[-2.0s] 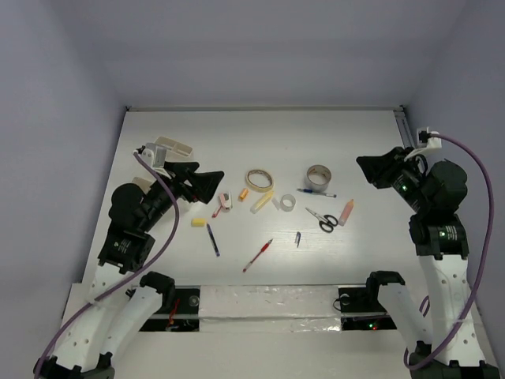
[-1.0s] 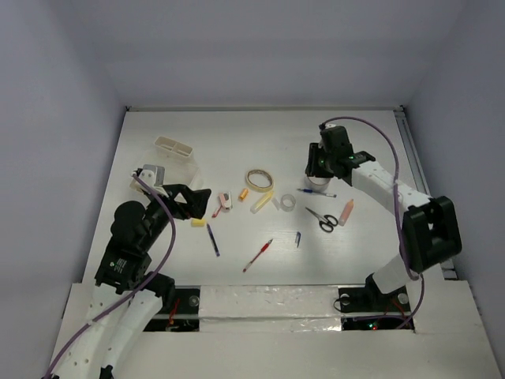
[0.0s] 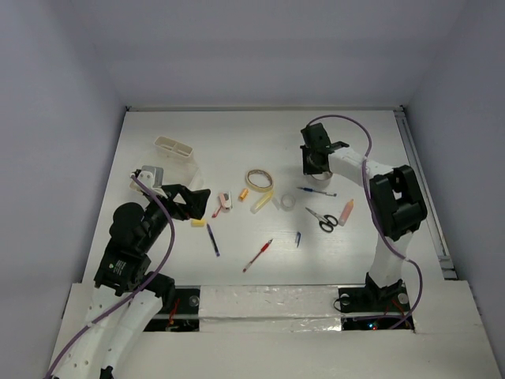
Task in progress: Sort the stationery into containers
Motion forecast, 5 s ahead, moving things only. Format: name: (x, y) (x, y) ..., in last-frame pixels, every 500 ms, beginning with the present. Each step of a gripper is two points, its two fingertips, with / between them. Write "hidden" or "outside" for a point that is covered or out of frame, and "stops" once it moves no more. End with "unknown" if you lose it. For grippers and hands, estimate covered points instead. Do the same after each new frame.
wide white tape roll: (319, 176) (237, 145) (188, 153) (174, 166) (173, 180) hidden hidden hidden hidden (165, 182) (165, 182)
yellow masking tape roll: (259, 180) (259, 180) (259, 180) (259, 180) (259, 180) (259, 180) (259, 178) (259, 174) (230, 162) (181, 152) (177, 173)
robot's left gripper: (181, 185)/(209, 189) (168, 182)/(197, 183) (140, 171)/(172, 167) (142, 175)/(174, 171) (142, 170)/(175, 167) (175, 166)/(204, 166) (189, 181)/(215, 183) (194, 183)/(219, 189) (186, 186)/(213, 191) (167, 184)/(196, 185) (165, 184)/(194, 184)
robot's right gripper: (310, 171)/(310, 171) (239, 142)/(239, 142) (168, 160)/(168, 160) (168, 170)/(168, 170) (165, 175)/(172, 169) (211, 156)/(215, 153) (264, 178)/(272, 176) (269, 179)/(270, 178) (262, 152)/(262, 152) (186, 148)/(186, 148) (183, 162)/(185, 161)

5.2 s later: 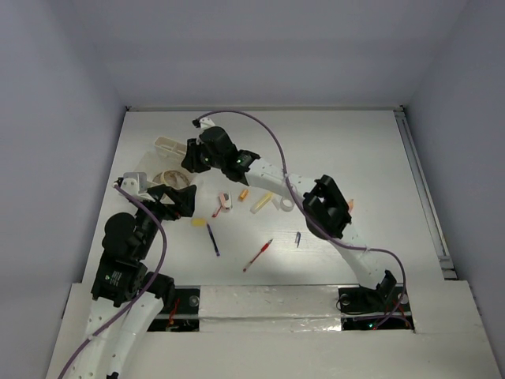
small clear tape roll: (288, 203) (288, 203) (288, 203) (288, 202) (289, 196) (266, 185) (213, 178) (180, 175) stops
robot's left gripper: (165, 184)/(194, 185) (164, 185)/(193, 186) (165, 185)/(194, 188) (165, 185)/(194, 188) (165, 185)/(194, 188) (164, 185)/(193, 187) (161, 186)/(190, 184) (162, 186)/(191, 184) (182, 187)/(209, 185) (216, 200)/(240, 198) (220, 188)/(239, 187)
robot's right gripper: (181, 165)/(186, 164) (203, 157)/(208, 155) (292, 188)/(298, 187) (292, 201)/(298, 200) (296, 199)/(298, 199) (248, 165)/(250, 165) (181, 162)/(182, 161) (179, 166)/(187, 163) (245, 167)/(251, 165) (284, 190)/(290, 189) (286, 193)/(292, 191)

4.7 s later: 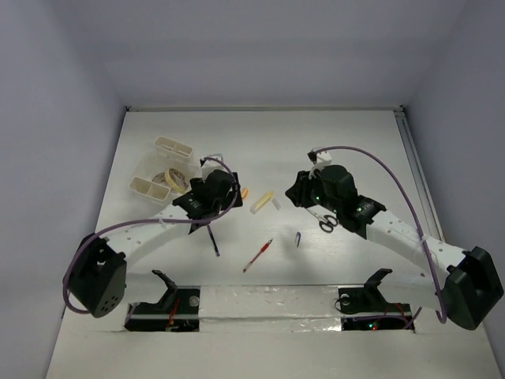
pink mini stapler: hidden hidden (226, 201) (226, 201) (227, 195) hidden hidden (160, 142) (164, 145) stops
robot's left gripper: (212, 197)/(236, 194) (220, 190)/(238, 189) (217, 191)/(231, 190) (221, 194)/(231, 193) (226, 185)/(232, 184) (178, 113)/(185, 111) (151, 116)/(158, 114) (153, 125)/(159, 122) (153, 129)/(159, 127) stops
robot's right gripper: (285, 192)/(291, 190) (286, 192)/(292, 190) (286, 194)/(292, 192) (285, 194)/(291, 192) (284, 193)/(290, 191) (285, 195)/(291, 193) (284, 195)/(290, 193) (284, 197)/(289, 194) (282, 197)/(287, 194) (280, 199)/(285, 196) (279, 199)/(283, 197)

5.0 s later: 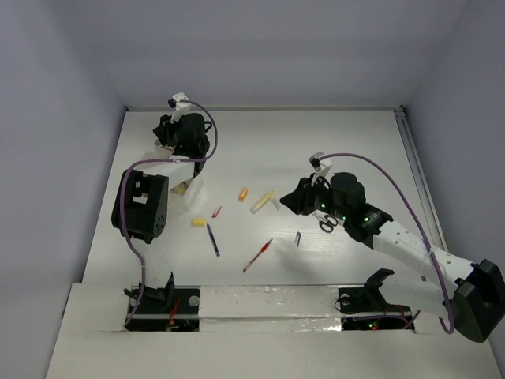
robot's left gripper: (155, 129)/(160, 127) (154, 131)/(161, 129) (148, 129)/(161, 124) (148, 97)/(177, 85) (159, 140)/(190, 132) (167, 180)/(195, 181) (164, 187)/(191, 192) stops
robot's right gripper: (279, 199)/(283, 197) (279, 199)/(283, 197) (279, 199)/(283, 197) (282, 197)/(286, 195) (295, 207)/(302, 205) (313, 212)/(325, 213) (333, 212)/(341, 215) (337, 217)/(343, 220) stops

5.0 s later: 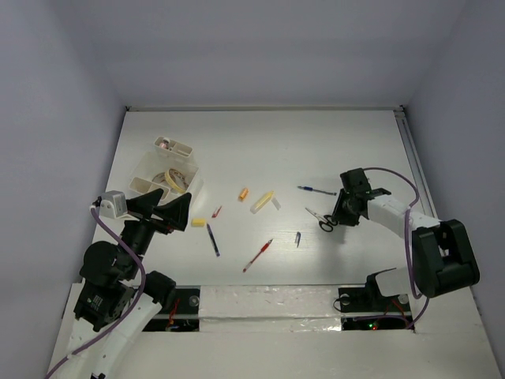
black-handled scissors: (324, 220) (323, 213) (317, 198) (285, 196) (254, 209) (245, 210) (243, 208) (246, 211) (244, 207) (240, 207) (237, 195)
robot's left gripper: (162, 188)/(189, 192) (163, 188)/(190, 192) (188, 185)/(213, 191) (227, 191)/(247, 198) (229, 197)/(247, 204) (241, 203)/(247, 207) (244, 206)/(249, 209) (236, 198)/(246, 203) (244, 205)/(249, 207) (246, 205)/(247, 206) (240, 194)/(240, 194)
robot's right gripper: (334, 219)/(341, 222) (335, 217)/(336, 217) (330, 206)/(330, 206) (295, 197)/(295, 197) (263, 203)/(263, 203) (253, 199)/(253, 199) (252, 198)/(252, 198) (255, 201)/(255, 201) (253, 197)/(253, 197) (251, 197)/(252, 196) (246, 194)/(259, 179)

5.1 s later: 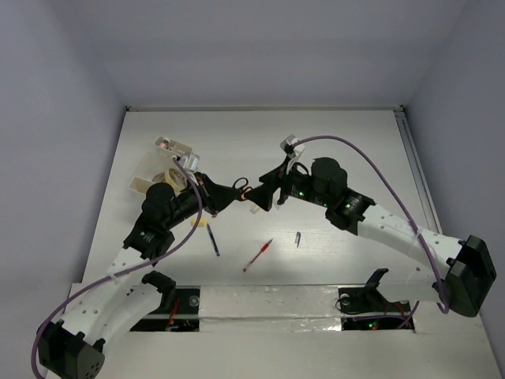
black-handled scissors: (236, 193) (228, 184) (224, 182) (221, 176) (196, 145) (183, 139) (182, 141) (187, 139) (192, 127) (190, 135) (181, 137)
robot's left gripper: (238, 190)/(239, 190) (232, 183)/(233, 183) (230, 181)/(230, 181) (202, 165)/(217, 171) (167, 170)/(196, 173) (152, 187)/(181, 185) stops
robot's right gripper: (244, 193)/(257, 179) (233, 188)/(239, 175) (233, 180)/(233, 180) (231, 173)/(231, 173) (203, 143)/(203, 143) (185, 138)/(186, 138) (187, 139)/(187, 138) (191, 137)/(192, 137) (194, 127)/(195, 127) (192, 135)/(193, 134) (184, 138)/(185, 137)

